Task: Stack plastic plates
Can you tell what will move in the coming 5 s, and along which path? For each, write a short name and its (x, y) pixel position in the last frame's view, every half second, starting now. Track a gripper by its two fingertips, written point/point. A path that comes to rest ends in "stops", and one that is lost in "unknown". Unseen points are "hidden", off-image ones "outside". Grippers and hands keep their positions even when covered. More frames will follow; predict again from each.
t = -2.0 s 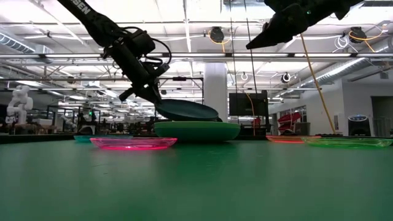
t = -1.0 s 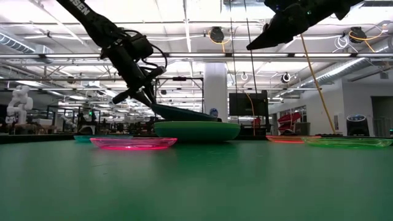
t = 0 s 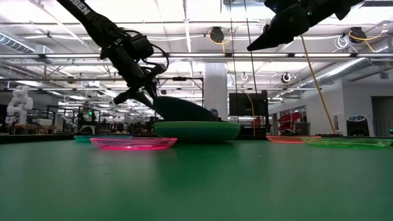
dark teal plate: (185, 113) (197, 125) stops
translucent green plate: (348, 142) (348, 142) (348, 142) (348, 142) (348, 142) (348, 142) (348, 142) (348, 142) (344, 138) (334, 141) (303, 128)
robot's left gripper: (155, 109)/(160, 105) (155, 101)/(163, 96) (158, 87)/(162, 83) (148, 29)/(151, 24) (142, 28)/(146, 24) stops
robot's right gripper: (249, 47)/(248, 48) (250, 47)/(248, 49) (254, 65)/(254, 69) (266, 82)/(270, 89) (270, 81)/(273, 84) (340, 115)/(344, 113) (311, 120)/(322, 118) (315, 140)/(326, 137) (315, 147)/(321, 145) (311, 140)/(312, 140) (287, 116)/(287, 116)

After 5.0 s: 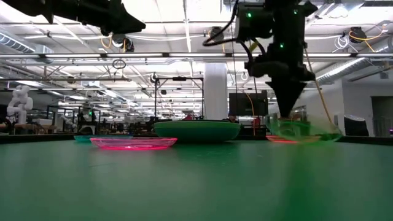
translucent green plate: (303, 128) (271, 96) (233, 89) (204, 101) hidden hidden hidden hidden hidden hidden hidden
robot's left gripper: (142, 29)/(146, 26) (142, 29)/(146, 26) (142, 29)/(146, 26) (142, 29)/(146, 27) (142, 29)/(146, 27) (142, 29)/(146, 27) (141, 37)/(145, 34) (130, 65)/(133, 59) (125, 91)/(127, 85) (122, 124)/(123, 125) (123, 125)/(124, 126)
robot's right gripper: (287, 116)/(287, 116) (262, 82)/(263, 82) (229, 75)/(229, 75) (205, 90)/(205, 90) (205, 112)/(205, 112) (201, 110)/(201, 109) (205, 98)/(206, 97) (223, 66)/(224, 65) (228, 55)/(229, 54) (231, 61)/(232, 59) (232, 62)/(233, 61)

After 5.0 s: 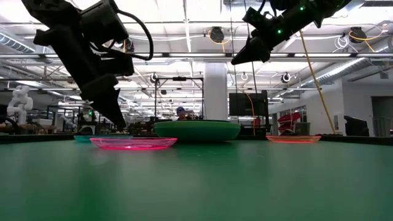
robot's left gripper: (123, 125)/(124, 126) (121, 113)/(122, 114) (115, 120)/(116, 122) (110, 124)/(110, 128) (108, 123)/(105, 128) (104, 123)/(99, 128) (104, 123)/(99, 127) (100, 124)/(94, 128) (98, 124)/(92, 129) (95, 125)/(88, 130) (94, 122)/(87, 129)
robot's right gripper: (232, 62)/(233, 61) (230, 66)/(231, 64) (227, 83)/(227, 82) (210, 60)/(211, 64) (193, 75)/(196, 80) (189, 107)/(196, 114) (183, 123)/(192, 131) (172, 129)/(182, 138) (173, 128)/(183, 136) (163, 137)/(173, 144) (166, 139)/(171, 142)

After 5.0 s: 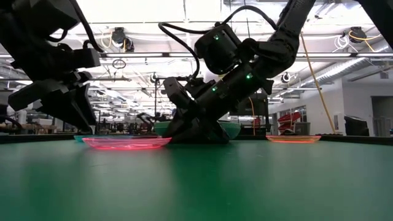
translucent pink plate: (127, 143) (130, 142) (133, 133) (161, 90) (198, 91) (201, 102) (200, 111) hidden hidden hidden hidden
robot's left gripper: (94, 122)/(87, 129) (92, 112)/(85, 118) (98, 80)/(92, 81) (113, 49)/(109, 49) (119, 51)/(117, 52) (122, 57)/(123, 57) (122, 61)/(125, 60) (121, 63)/(125, 62) (127, 62)/(132, 60) (133, 84)/(139, 84) (105, 111)/(107, 111)
robot's right gripper: (166, 139)/(171, 142) (168, 139)/(168, 140) (167, 125)/(167, 125) (182, 97)/(182, 97) (212, 88)/(213, 88) (220, 93)/(220, 93) (215, 108)/(215, 108) (212, 112)/(214, 114) (208, 102)/(213, 104) (211, 77)/(215, 79) (224, 43)/(227, 44)

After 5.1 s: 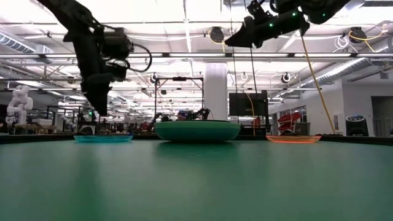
translucent blue plate: (103, 139) (103, 139) (103, 139) (103, 139) (104, 139) (107, 139) (112, 138) (114, 137) (120, 129) (130, 115) (141, 99)
robot's left gripper: (104, 115)/(106, 115) (107, 122)/(111, 122) (98, 130)/(104, 131) (98, 135)/(104, 135) (102, 137)/(108, 138) (104, 139)/(110, 139) (106, 139)/(108, 139) (105, 139)/(105, 139) (109, 122)/(109, 122) (116, 98)/(116, 98) (130, 86)/(130, 86)
robot's right gripper: (226, 42)/(228, 44) (227, 42)/(229, 43) (227, 43)/(229, 44) (227, 43)/(229, 44) (227, 42)/(229, 44) (227, 42)/(229, 44) (227, 43)/(229, 44) (227, 43)/(229, 45) (228, 47)/(230, 48) (226, 53)/(228, 55) (209, 54)/(210, 59)

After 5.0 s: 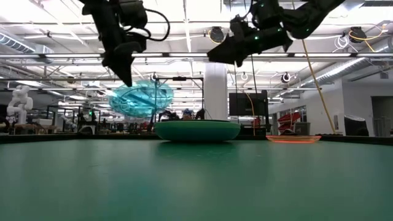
translucent blue plate: (141, 99) (149, 95) (157, 92) (162, 90) (165, 88) (165, 89) (173, 90) (190, 100) (207, 114) (207, 117) (206, 117)
robot's left gripper: (130, 86)/(130, 86) (137, 82)/(137, 82) (149, 76)/(149, 76) (149, 76)/(149, 76) (150, 75)/(150, 75) (150, 75)/(151, 74) (152, 65)/(155, 64) (147, 53)/(150, 51) (143, 42)/(145, 40) (141, 46)/(144, 44) (141, 46)/(144, 44)
robot's right gripper: (209, 54)/(210, 59) (188, 68)/(191, 75) (181, 74)/(184, 81) (183, 78)/(185, 81) (184, 79)/(184, 80) (184, 79)/(184, 79) (189, 84)/(189, 84) (214, 102)/(214, 102) (222, 109)/(223, 110) (219, 109)/(223, 113) (213, 107)/(218, 110)

